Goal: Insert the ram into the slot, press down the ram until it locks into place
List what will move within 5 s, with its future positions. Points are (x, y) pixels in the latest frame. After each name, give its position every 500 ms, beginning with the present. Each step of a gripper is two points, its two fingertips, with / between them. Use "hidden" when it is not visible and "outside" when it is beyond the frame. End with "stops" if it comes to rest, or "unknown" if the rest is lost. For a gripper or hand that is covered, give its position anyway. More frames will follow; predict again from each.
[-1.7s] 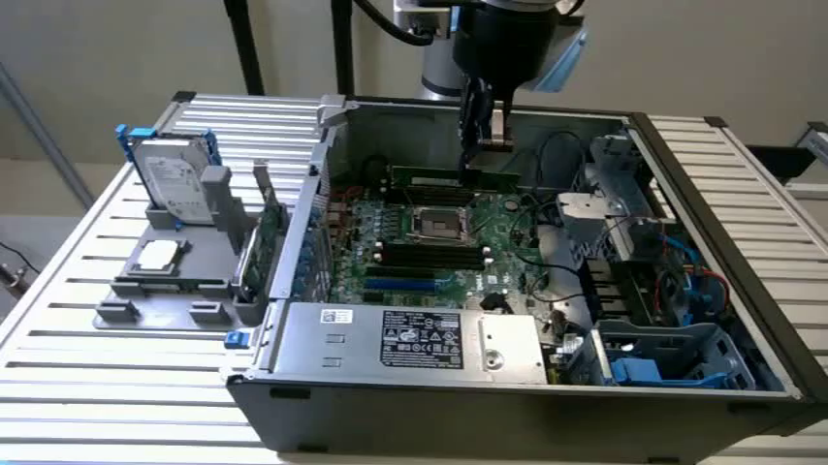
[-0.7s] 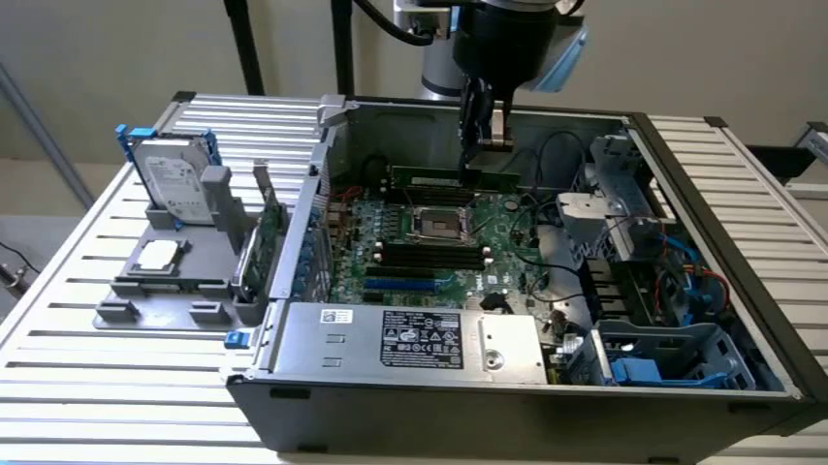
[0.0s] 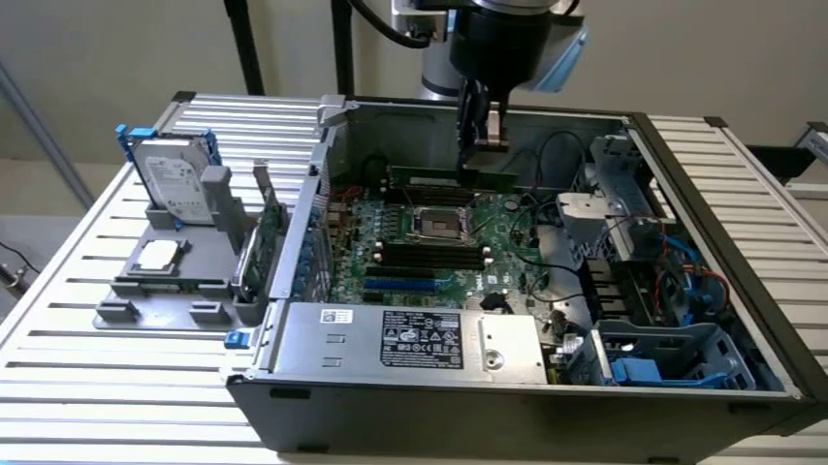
green RAM stick: (452, 180) (448, 179) (446, 180) (445, 186) (445, 192) (444, 197) (443, 203) (442, 210) (441, 216) (439, 223) (437, 230)
black robot gripper: (464, 181)/(466, 173) (461, 180)/(463, 172) (459, 182)/(460, 174) (458, 188)/(459, 180) (457, 194)/(458, 186) (456, 199)/(457, 192) (455, 206)/(456, 198) (452, 213)/(454, 205) (450, 220)/(451, 212) (447, 227)/(449, 219) (446, 233)/(447, 225)

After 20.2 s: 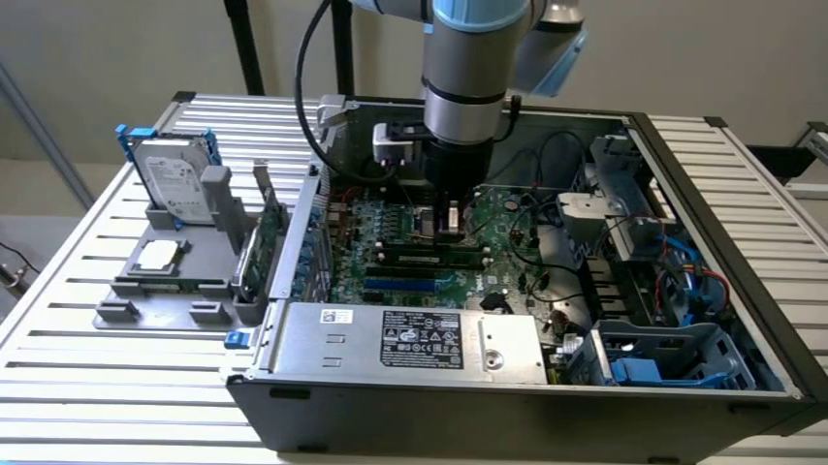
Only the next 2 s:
black robot gripper: (440, 252)/(441, 244) (441, 241)/(443, 233) stops

